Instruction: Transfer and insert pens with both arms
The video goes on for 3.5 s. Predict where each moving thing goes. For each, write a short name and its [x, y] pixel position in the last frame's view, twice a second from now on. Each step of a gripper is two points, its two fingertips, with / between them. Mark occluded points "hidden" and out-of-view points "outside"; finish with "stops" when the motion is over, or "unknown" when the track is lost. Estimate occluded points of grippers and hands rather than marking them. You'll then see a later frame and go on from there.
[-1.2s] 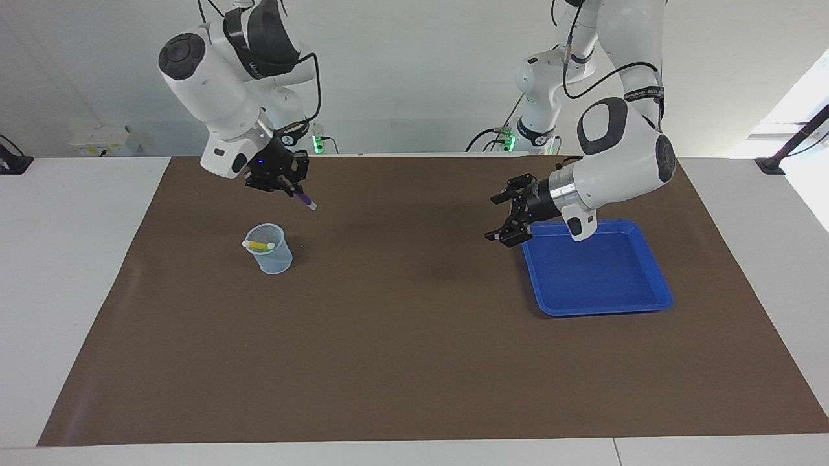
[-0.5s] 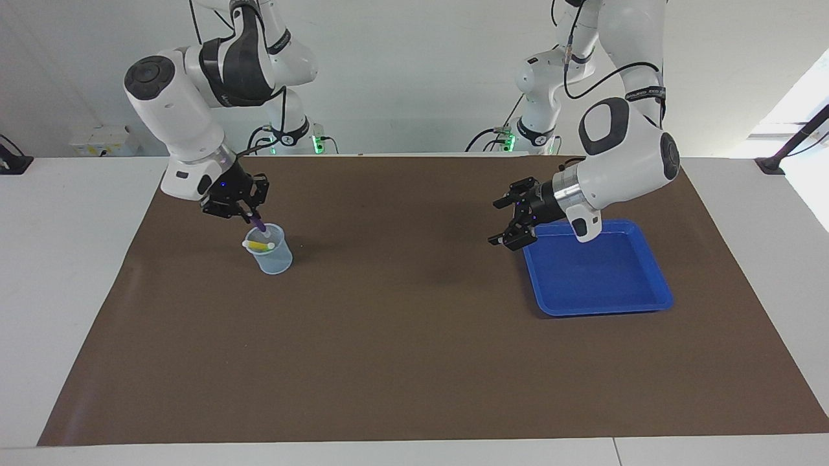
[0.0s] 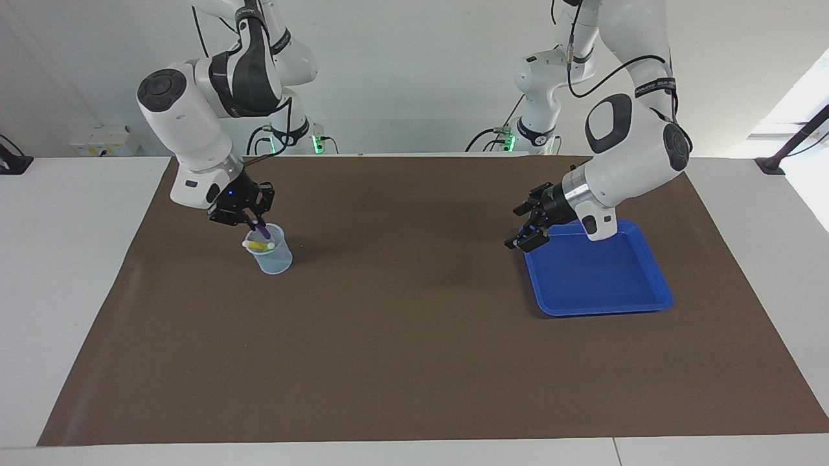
robot's left gripper: [507, 246]/[514, 215] [546, 235]/[562, 210] [589, 214]/[616, 197] [613, 175]/[654, 171] [607, 174]/[649, 174] [613, 169]/[657, 170] stops
robot's right gripper: [256, 228]/[263, 224] [244, 229]/[272, 216] [218, 194]/[261, 180] [165, 167]/[214, 162] [155, 174]/[203, 171] [166, 184]/[213, 183] [163, 183]/[209, 183] [158, 181]/[205, 182]

